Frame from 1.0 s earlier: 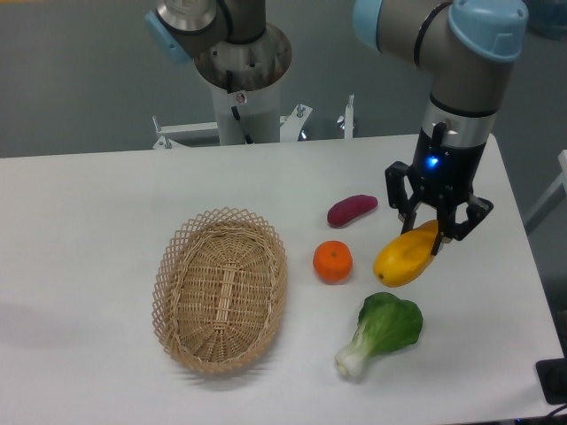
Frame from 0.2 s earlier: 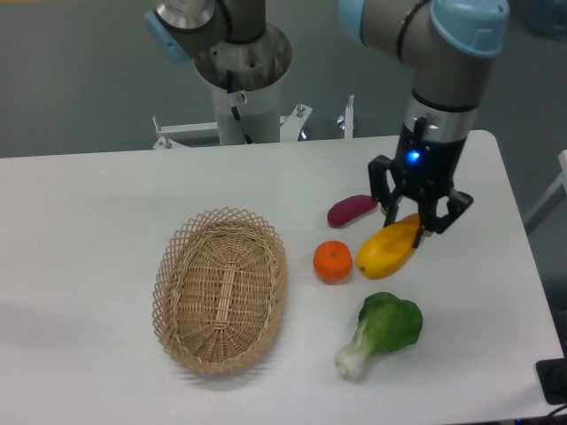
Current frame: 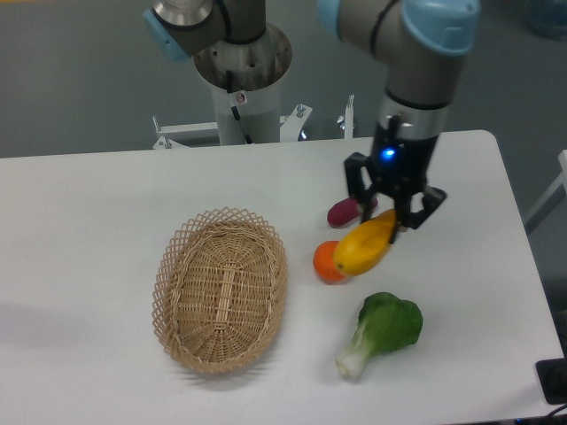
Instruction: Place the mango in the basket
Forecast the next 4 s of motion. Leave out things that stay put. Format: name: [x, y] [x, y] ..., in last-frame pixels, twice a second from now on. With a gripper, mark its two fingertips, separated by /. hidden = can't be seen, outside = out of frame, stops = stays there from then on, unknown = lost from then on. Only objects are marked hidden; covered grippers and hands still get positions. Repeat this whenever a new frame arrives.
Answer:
yellow mango: [365, 243] [287, 269] [233, 290] [215, 296] [208, 301] stops
gripper: [392, 236]/[371, 225] [305, 260]/[285, 252] [241, 285]/[225, 277] [226, 293]/[212, 283] [225, 296]/[206, 282] [232, 305]/[196, 279] [295, 310]/[248, 289] [404, 251]/[353, 225] [471, 212]/[423, 180]

